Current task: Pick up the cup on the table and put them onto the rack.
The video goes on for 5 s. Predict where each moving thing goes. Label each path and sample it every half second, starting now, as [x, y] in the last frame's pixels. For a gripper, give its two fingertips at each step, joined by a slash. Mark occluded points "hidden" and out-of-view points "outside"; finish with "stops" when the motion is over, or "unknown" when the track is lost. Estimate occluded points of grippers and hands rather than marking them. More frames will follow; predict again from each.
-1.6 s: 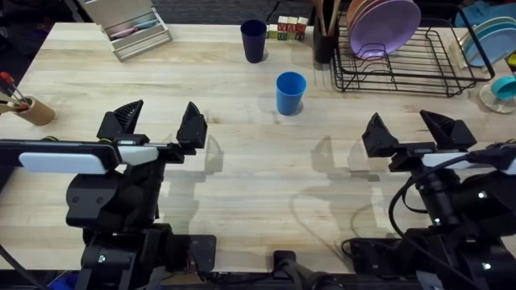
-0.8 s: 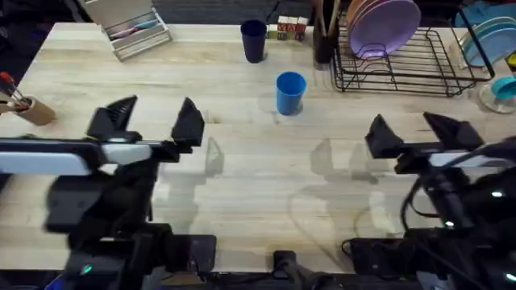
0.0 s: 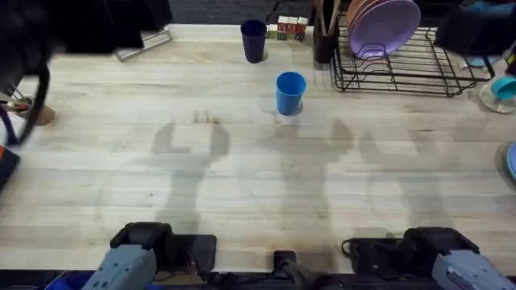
light blue plastic cup: [290, 93] [290, 93] [290, 93] [290, 93] [290, 93] [290, 93] [290, 93] [293, 93] [296, 93] [297, 71] [318, 32]
robot's left gripper: outside outside stops
robot's right gripper: [449, 18]/[514, 19] [424, 18]/[483, 19] [392, 22]/[441, 21] [330, 48]/[371, 48] [317, 55]/[360, 65] [307, 63]/[346, 74] [299, 76]/[336, 85] [295, 78]/[331, 87] [304, 88]/[319, 92] [309, 82]/[309, 82] [333, 6]/[333, 6]

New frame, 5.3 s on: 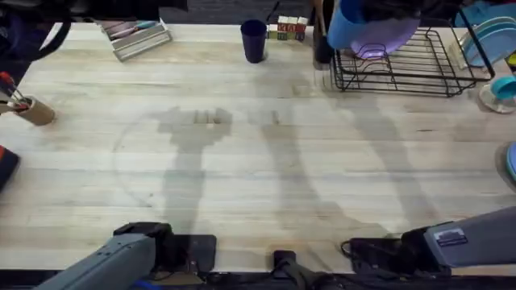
light blue plastic cup: [349, 22] [357, 33] [365, 45] [360, 55] [356, 59] [356, 59] [356, 62] stops
robot's right gripper: [370, 12]/[370, 12] [395, 18]/[395, 18] [385, 38]/[386, 38] [371, 54]/[372, 54] [365, 56]/[366, 56] [368, 53]/[368, 53] [371, 58]/[371, 58] [366, 60]/[366, 60] [365, 63]/[372, 62] [366, 55]/[377, 54] [375, 42]/[391, 42]

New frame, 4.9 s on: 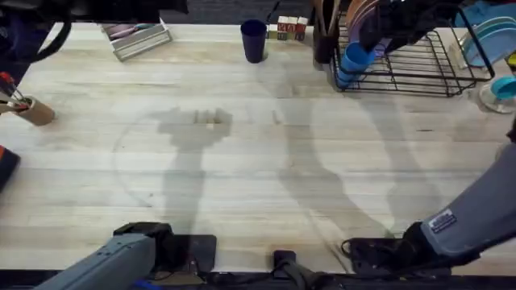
robot's right gripper: [371, 46]/[386, 46] [376, 17]/[425, 15] outside outside [253, 4]/outside [263, 12]/[297, 12] [258, 9]/[291, 11] [256, 27]/[287, 28] [260, 33]/[281, 35] [269, 32]/[270, 32] [281, 18]/[281, 18]

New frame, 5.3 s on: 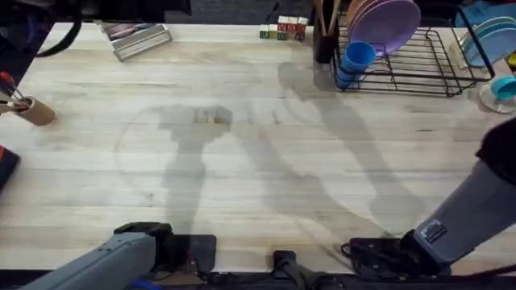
dark purple plastic cup: hidden hidden [391, 3] [415, 13] [414, 24] [393, 24] [379, 23] [374, 35] [368, 41] [362, 48] [356, 55]
robot's right gripper: outside outside outside outside [441, 13]/[441, 13] [409, 17]/[409, 17] [394, 17]/[394, 17] [389, 27]/[389, 27] [382, 36]/[382, 36] [377, 40]/[377, 40] [374, 40]/[381, 40]

